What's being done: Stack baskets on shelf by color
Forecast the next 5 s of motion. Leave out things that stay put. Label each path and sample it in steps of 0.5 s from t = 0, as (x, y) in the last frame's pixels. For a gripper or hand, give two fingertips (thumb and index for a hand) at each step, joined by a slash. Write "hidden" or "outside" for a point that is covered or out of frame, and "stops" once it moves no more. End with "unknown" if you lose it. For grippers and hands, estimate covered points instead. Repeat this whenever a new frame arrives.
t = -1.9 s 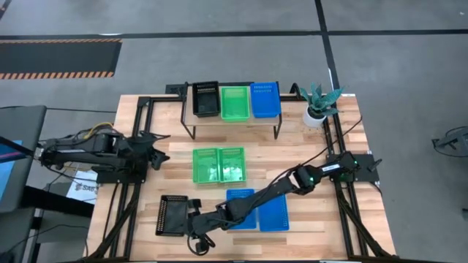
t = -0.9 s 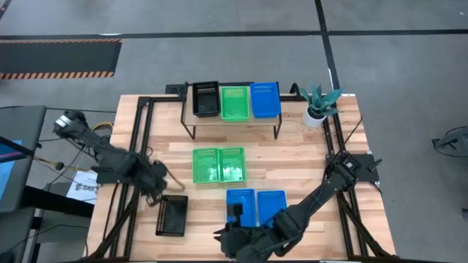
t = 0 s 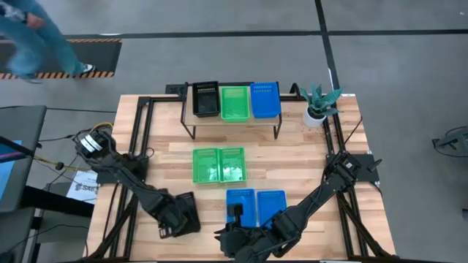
black plastic basket: (183, 214) (200, 209) (200, 209) (200, 209) (200, 209) (200, 209) (200, 207) (198, 195) (199, 157) (203, 94) (205, 90)
passerby's hand: (41, 20)/(42, 26) (69, 54)/(68, 60) (214, 37)/(213, 42) (287, 55)/(286, 61) (361, 73)/(359, 79) (384, 121)/(379, 127) (388, 159)/(385, 165) outside outside outside outside
robot's left gripper: (168, 219)/(168, 219) (186, 209)/(186, 209) (176, 205)/(176, 205) (165, 186)/(165, 193) (157, 172)/(158, 183) (158, 171)/(159, 181) (158, 171)/(159, 181) (158, 169)/(159, 179) (153, 145)/(154, 155) (149, 134)/(150, 144) (149, 132)/(150, 142)
robot's right gripper: (215, 238)/(215, 233) (222, 228)/(222, 223) (207, 240)/(205, 228) (204, 230)/(203, 219) (206, 229)/(205, 219) (206, 229)/(205, 219) (207, 230)/(205, 221) (208, 220)/(208, 219) (208, 179)/(208, 178) (209, 113)/(209, 113) (211, 106)/(211, 105)

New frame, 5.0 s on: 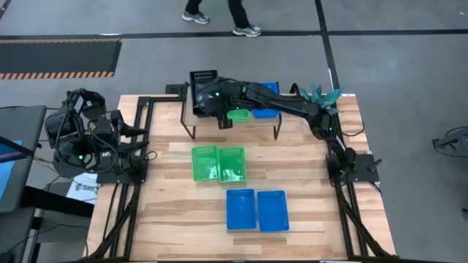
green plastic basket: (233, 165) (233, 165) (233, 165) (233, 165) (233, 165) (233, 165) (233, 165) (232, 164) (234, 164) (234, 140) (236, 96)
robot's right gripper: (211, 106)/(211, 105) (211, 107)/(211, 105) (211, 109)/(211, 105) (212, 112)/(211, 104) (225, 141)/(224, 130) (233, 184)/(231, 174) (232, 187)/(231, 177) (232, 183)/(232, 177) (234, 180)/(234, 179) (236, 170)/(236, 169) (240, 114)/(240, 114)

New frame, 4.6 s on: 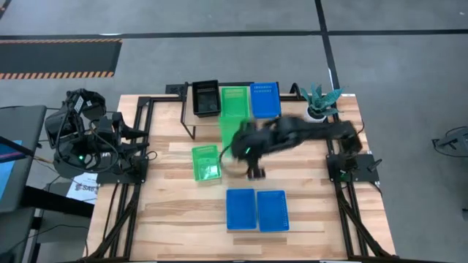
green plastic basket: (234, 134) (237, 89) (234, 92) (233, 94) (235, 92) (235, 96) stops
robot's right gripper: (240, 155)/(240, 154) (237, 111)/(237, 111) (234, 110)/(234, 109) (234, 112)/(234, 111) (234, 108)/(234, 108) (236, 113)/(236, 113) (236, 117)/(236, 117) (235, 116)/(235, 115) (235, 117)/(235, 115) (235, 116)/(235, 113) (233, 114)/(233, 111)

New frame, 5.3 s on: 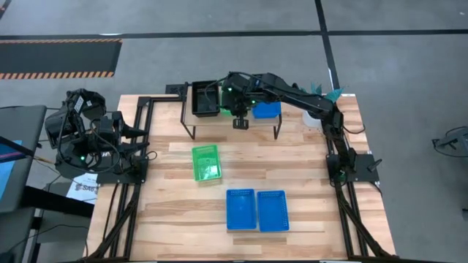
green plastic basket: (206, 163) (206, 163) (206, 163) (206, 161) (204, 162) (212, 143) (236, 83) (236, 88) (235, 91) (235, 93) (234, 96)
robot's right gripper: (231, 112)/(231, 109) (215, 148)/(215, 143) (211, 183)/(209, 174) (210, 179)/(209, 174) (209, 180)/(209, 180) (215, 155)/(215, 155) (234, 100)/(234, 100) (235, 104)/(235, 103) (236, 105)/(236, 105) (235, 109)/(236, 105) (240, 115)/(242, 104)

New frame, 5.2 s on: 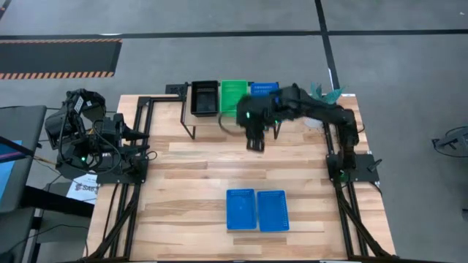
blue plastic basket: (273, 210) (273, 210) (273, 210) (273, 210) (273, 210) (273, 210) (273, 210) (274, 199) (271, 143) (268, 86) (266, 83)
robot's right gripper: (247, 135)/(248, 124) (257, 209)/(257, 197) (266, 226)/(266, 214) (284, 204)/(287, 194) (274, 221)/(275, 212) (272, 235)/(273, 222) (274, 235)/(275, 224) (275, 218)/(275, 218) (266, 161)/(266, 161) (265, 110)/(265, 110) (265, 102)/(265, 102)

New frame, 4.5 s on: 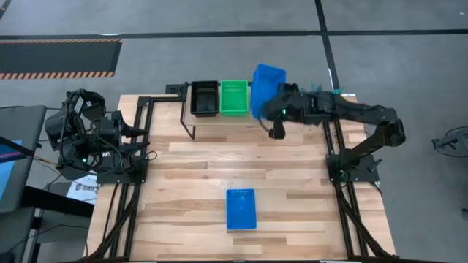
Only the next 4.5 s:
blue plastic basket: (268, 86) (266, 83) (269, 88) (268, 90) (266, 94) (265, 97) stops
robot's right gripper: (265, 110)/(265, 110) (265, 102)/(265, 102) (269, 106)/(269, 105) (270, 108)/(270, 107) (270, 110)/(269, 106) (268, 109)/(269, 102) (268, 112)/(269, 100) (265, 118)/(267, 106) (246, 165)/(246, 153) (241, 210)/(240, 197)

